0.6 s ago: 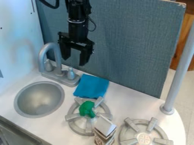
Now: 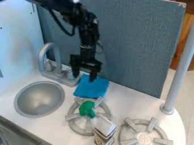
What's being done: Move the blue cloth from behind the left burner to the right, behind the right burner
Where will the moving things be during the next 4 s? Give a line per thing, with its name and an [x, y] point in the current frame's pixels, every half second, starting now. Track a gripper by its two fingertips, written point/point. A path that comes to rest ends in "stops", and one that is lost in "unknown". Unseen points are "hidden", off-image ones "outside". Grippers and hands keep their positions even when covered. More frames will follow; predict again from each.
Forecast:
blue cloth: [92, 87] [92, 87] [92, 87] [93, 88] [94, 89] [98, 90] [111, 95] [123, 100] [135, 105]
black robot gripper: [75, 77]/[91, 81] [76, 79]/[90, 83] [77, 81]/[88, 85] [79, 84]/[90, 89] [81, 87]/[92, 93] [85, 90]/[97, 97] [99, 93]/[111, 101] [113, 96]/[125, 104] [126, 100]/[139, 108]

